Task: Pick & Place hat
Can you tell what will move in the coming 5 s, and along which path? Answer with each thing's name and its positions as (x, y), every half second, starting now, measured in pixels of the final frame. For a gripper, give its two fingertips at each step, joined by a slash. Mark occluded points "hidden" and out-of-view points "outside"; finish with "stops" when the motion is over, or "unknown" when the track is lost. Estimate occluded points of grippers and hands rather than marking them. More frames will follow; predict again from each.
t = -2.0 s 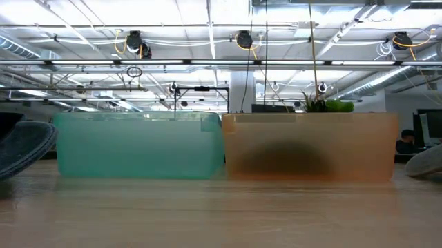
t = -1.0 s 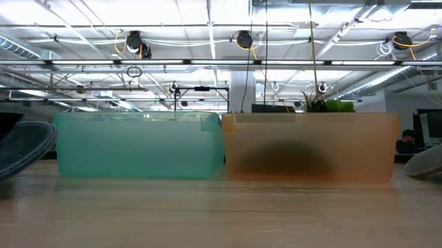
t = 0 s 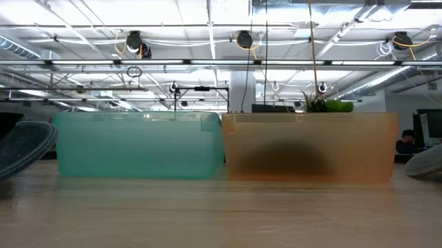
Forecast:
dark navy baseball cap: (21, 145) (21, 145) (19, 142) (16, 138) (14, 134) (15, 137) (14, 143) (12, 141) (25, 107) (46, 56) (92, 24)

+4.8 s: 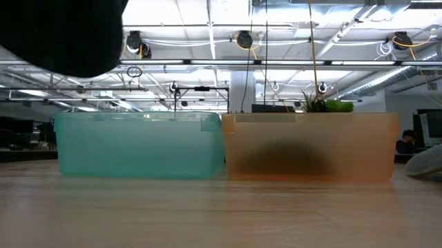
dark navy baseball cap: (65, 31) (134, 12) (183, 1) hidden hidden hidden hidden hidden hidden hidden hidden

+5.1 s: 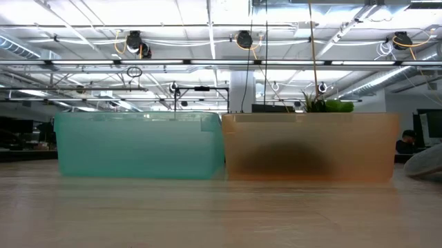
dark navy baseball cap: hidden hidden hidden (294, 32) (289, 48) (286, 67) (285, 100) (284, 126) (286, 133) stops
robot's right gripper: outside outside outside outside outside outside (296, 53)/(295, 54) (286, 106)/(286, 106) (292, 130)/(292, 130) (293, 137)/(290, 136) (288, 107)/(279, 104)

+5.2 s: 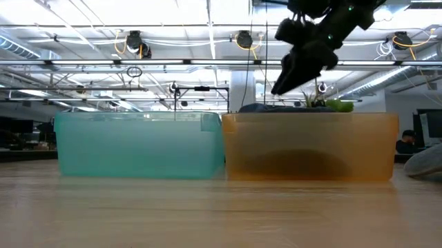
robot's right gripper: (280, 90)/(275, 90) (272, 51)/(273, 59) outside/(266, 10) outside outside outside outside outside outside outside outside

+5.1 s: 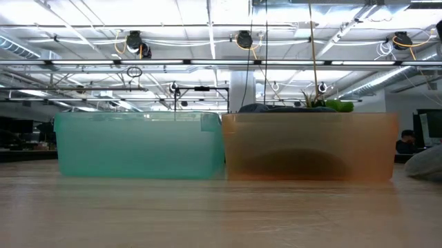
gray baseball cap: (428, 164) (433, 167) (432, 154) (413, 110) (394, 66) (369, 24) (320, 17) (270, 11) (221, 4) (209, 8) (196, 11)
robot's right gripper: outside outside outside outside outside (359, 20)/(359, 20) outside outside outside outside outside

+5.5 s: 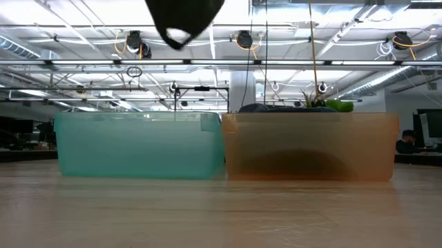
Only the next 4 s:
gray baseball cap: (184, 15) (177, 12) (178, 8) (189, 5) (204, 4) (203, 3) hidden hidden (267, 3)

